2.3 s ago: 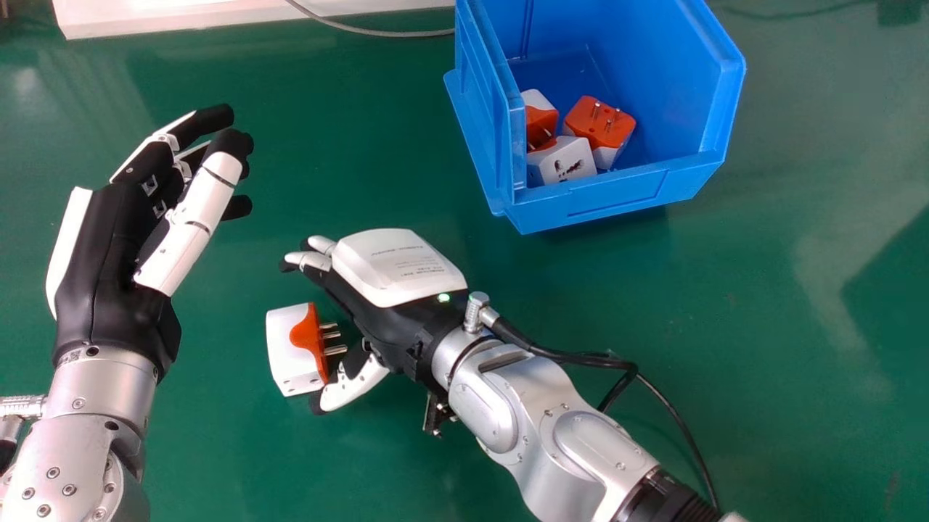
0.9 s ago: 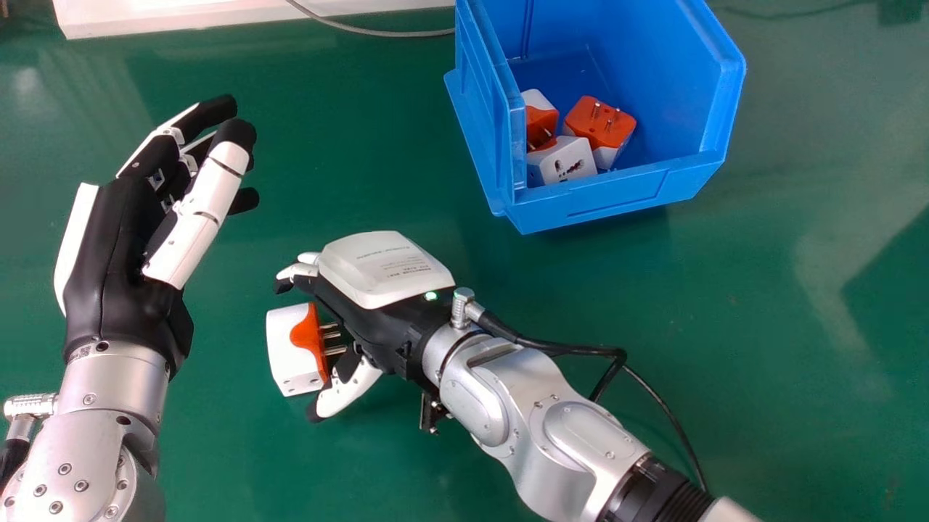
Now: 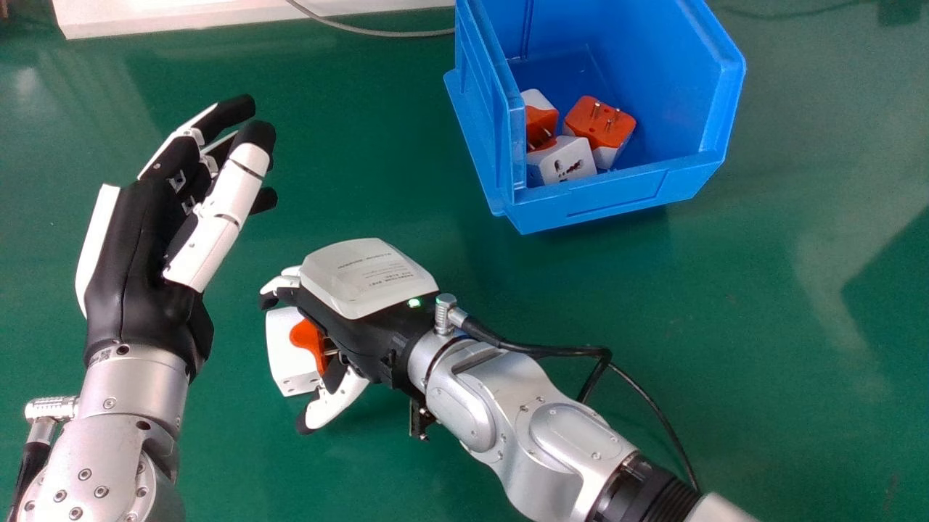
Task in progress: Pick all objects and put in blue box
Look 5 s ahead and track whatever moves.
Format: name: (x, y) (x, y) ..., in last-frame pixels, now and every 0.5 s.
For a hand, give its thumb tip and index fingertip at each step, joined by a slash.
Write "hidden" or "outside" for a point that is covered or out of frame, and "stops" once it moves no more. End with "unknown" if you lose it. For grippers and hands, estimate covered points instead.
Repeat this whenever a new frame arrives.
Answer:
white and orange plug adapter: (299, 349) (299, 349) (310, 357) (318, 356) (324, 344) (329, 332) (340, 318) (390, 309) (490, 268) (602, 199) (643, 122)
left robot hand: (261, 129)/(248, 104) (261, 128)/(248, 103) (261, 127)/(248, 102) (259, 125)/(247, 101) (255, 122)/(243, 99) (250, 119)/(239, 97) (245, 119)/(234, 99) (237, 124)/(227, 105) (229, 129)/(220, 110) (222, 132)/(213, 113) (220, 130)/(211, 112)
right robot hand: (302, 426)/(266, 300) (295, 425)/(260, 306) (300, 417)/(269, 320) (304, 407)/(278, 321) (306, 394)/(286, 305) (308, 382)/(294, 289) (316, 370)/(310, 268) (362, 365)/(369, 249) (456, 322)/(482, 204) (558, 247)/(604, 133) (595, 167)/(645, 56)

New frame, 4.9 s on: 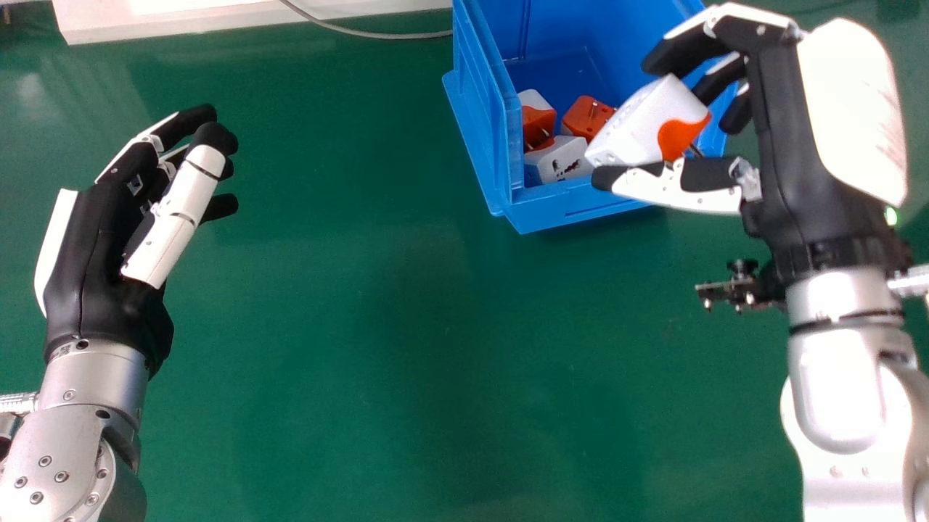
white and orange plug adapter: (649, 130) (620, 87) (595, 81) (604, 84) (612, 91) (614, 112) (624, 132) (629, 141) stops
white and orange plug adapter: (598, 132) (598, 132) (598, 132) (598, 132) (598, 130) (598, 122) (601, 111) stops
left robot hand: (219, 130)/(211, 112) (222, 130)/(213, 112) (224, 133)/(213, 113) (228, 135)/(223, 116) (231, 135)/(229, 116) (235, 130)/(222, 107) (245, 132)/(230, 105) (249, 132)/(235, 106) (249, 132)/(237, 108) (248, 133)/(236, 108) (237, 146)/(224, 122)
right robot hand: (599, 177)/(652, 64) (579, 128)/(615, 25) (555, 123)/(578, 28) (567, 123)/(590, 32) (579, 126)/(599, 38) (584, 142)/(599, 46) (567, 110)/(612, 13) (566, 96)/(633, 0) (574, 94)/(660, 0) (586, 175)/(714, 23) (628, 288)/(771, 139)

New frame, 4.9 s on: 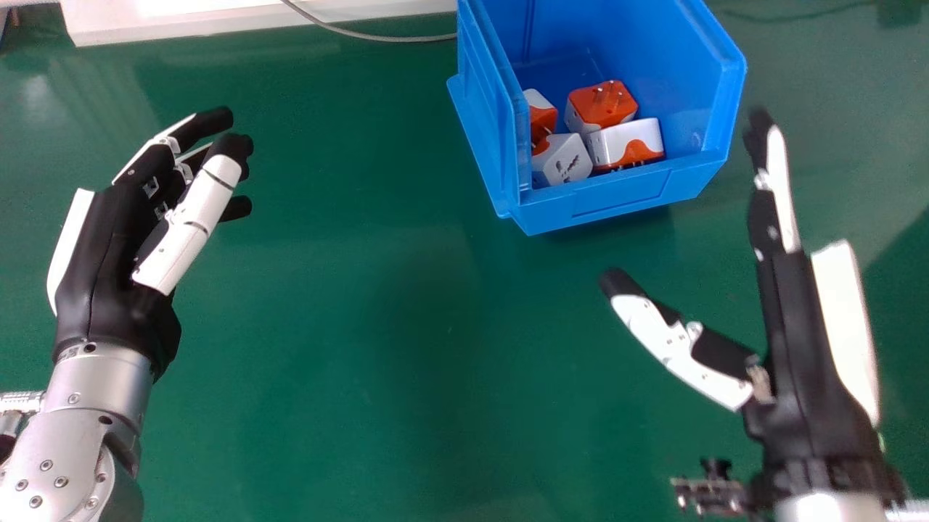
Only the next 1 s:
left robot hand: (239, 141)/(226, 116) (229, 170)/(215, 144) (233, 189)/(217, 160)
right robot hand: (610, 280)/(759, 117) (700, 319)/(817, 223) (738, 288)/(789, 220)

